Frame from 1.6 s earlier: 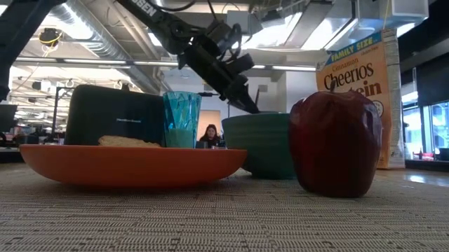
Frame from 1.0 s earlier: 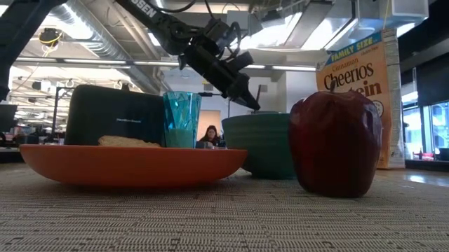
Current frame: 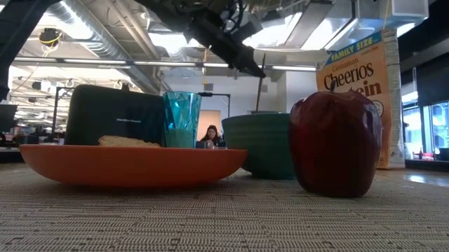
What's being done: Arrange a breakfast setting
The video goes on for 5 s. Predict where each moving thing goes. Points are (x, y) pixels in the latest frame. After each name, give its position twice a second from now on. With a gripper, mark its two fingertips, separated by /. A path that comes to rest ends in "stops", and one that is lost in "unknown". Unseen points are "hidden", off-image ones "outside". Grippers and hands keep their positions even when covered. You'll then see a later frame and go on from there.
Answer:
gold spoon: (260, 87) hidden hidden hidden hidden hidden hidden (353, 52) (378, 103) (382, 100) (359, 84)
robot's left gripper: (264, 75)/(264, 75) (273, 38)/(274, 38) outside outside outside outside outside outside outside outside (224, 2)/(224, 0)
robot's right gripper: outside outside outside/(319, 12) outside outside outside (311, 9)/(312, 10) (345, 52)/(345, 52) (369, 114)/(370, 114) (363, 102)/(363, 102) (336, 93)/(336, 93)

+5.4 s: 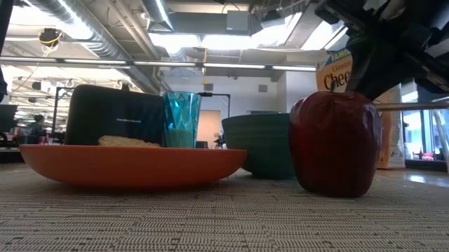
gold spoon: (386, 108) (381, 113) (376, 118) (370, 122) (386, 146) (388, 166) (386, 178) stops
translucent blue cup: (182, 126) (182, 126) (182, 126) (182, 126) (182, 126) (182, 126) (182, 126) (182, 126) (182, 126) (182, 126) (181, 113)
robot's left gripper: (224, 2)/(224, 1) (224, 2)/(224, 1) (222, 5)/(222, 3) (213, 16)/(212, 14) (213, 16)/(212, 14) (213, 16)/(212, 14) (212, 18)/(211, 16) (204, 23)/(203, 21) (190, 24)/(190, 21) (186, 89)/(186, 86) (182, 111)/(182, 108)
robot's right gripper: (347, 110)/(347, 110) (373, 103)/(373, 103) (335, 103)/(335, 103) (353, 119)/(353, 120) (364, 142)/(364, 142) (361, 164)/(361, 164) (365, 174)/(371, 176) (341, 140)/(373, 152) (325, 61)/(347, 73) (272, 11)/(288, 24) (273, 15)/(289, 27)

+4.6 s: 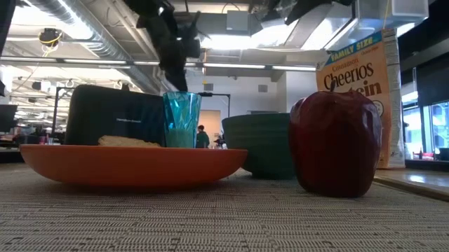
translucent blue cup: (182, 126) (180, 110) (179, 94) (166, 94) (153, 111) (152, 114) stops
red apple: (335, 143) (335, 143) (335, 143) (335, 143) (336, 143) (339, 143) (340, 143) (340, 143) (340, 143) (340, 143) (321, 130)
robot's left gripper: (186, 95)/(186, 91) (180, 113)/(180, 111) (181, 89)/(180, 88) (172, 80)/(172, 80) (157, 98)/(157, 98) (158, 100)/(157, 100) (158, 88)/(157, 85) (184, 22)/(185, 16) outside outside outside
robot's right gripper: (271, 11)/(287, 24) (273, 16)/(289, 27) (274, 27)/(288, 36) (282, 16)/(294, 25) (279, 11)/(289, 21) (280, 12)/(290, 21) (297, 36)/(303, 46) (292, 34)/(282, 59) (374, 48)/(332, 74) (357, 76)/(327, 88) (339, 91)/(330, 94)

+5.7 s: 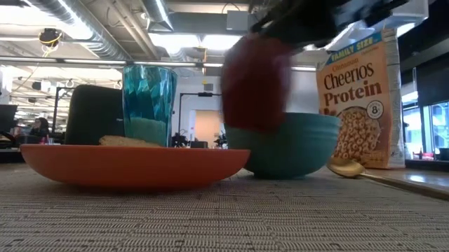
red apple: (256, 84) (182, 99) (193, 112) (203, 125) stops
robot's left gripper: outside outside outside outside outside outside outside (134, 18)/(134, 17) (117, 27)/(116, 27) (113, 43)/(112, 43) (112, 44)/(112, 44)
robot's right gripper: (263, 40)/(262, 41) (192, 56)/(192, 57) (200, 87)/(198, 88) (198, 42)/(186, 67) outside outside outside outside outside outside outside

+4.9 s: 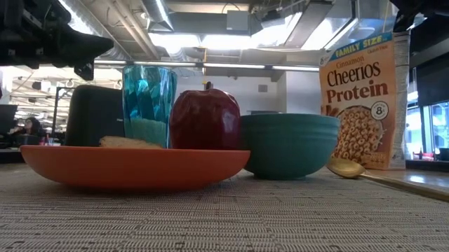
Cheerios cereal box: (365, 104) (376, 123) (389, 154) (389, 154) (389, 152) (382, 140) (370, 115) (376, 104) (378, 97) (372, 99) (369, 100)
robot's left gripper: (112, 43)/(112, 43) (108, 41)/(108, 41) (109, 42)/(109, 41) (115, 59)/(115, 59) stops
robot's right gripper: outside (368, 23)/(368, 23) (358, 27)/(358, 27) (358, 84)/(358, 85) (371, 143)/(366, 141) (366, 150)/(366, 143) (348, 79)/(348, 79) (350, 45)/(350, 45) (337, 70)/(337, 70) (330, 65)/(330, 65) (336, 71)/(336, 71)

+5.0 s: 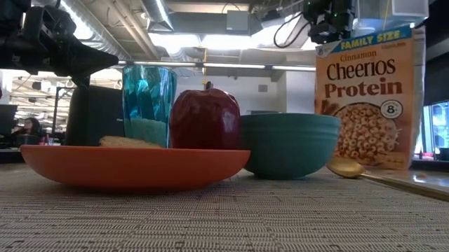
robot's left gripper: (117, 60)/(117, 60) (117, 60)/(117, 60) (119, 56)/(119, 56) (120, 53)/(120, 53) (121, 56)/(121, 56) (120, 52)/(120, 52) (118, 62)/(118, 62) (115, 62)/(114, 62) (109, 64)/(109, 64) (99, 52)/(99, 52) (101, 53)/(101, 53)
robot's right gripper: (336, 71)/(336, 71) (328, 69)/(333, 71) (326, 46)/(335, 49) outside (311, 10)/(311, 10) (334, 30)/(334, 30) (355, 35)/(355, 35) (365, 33)/(365, 33) (369, 28)/(369, 28) (366, 25)/(366, 25) (362, 38)/(362, 38)

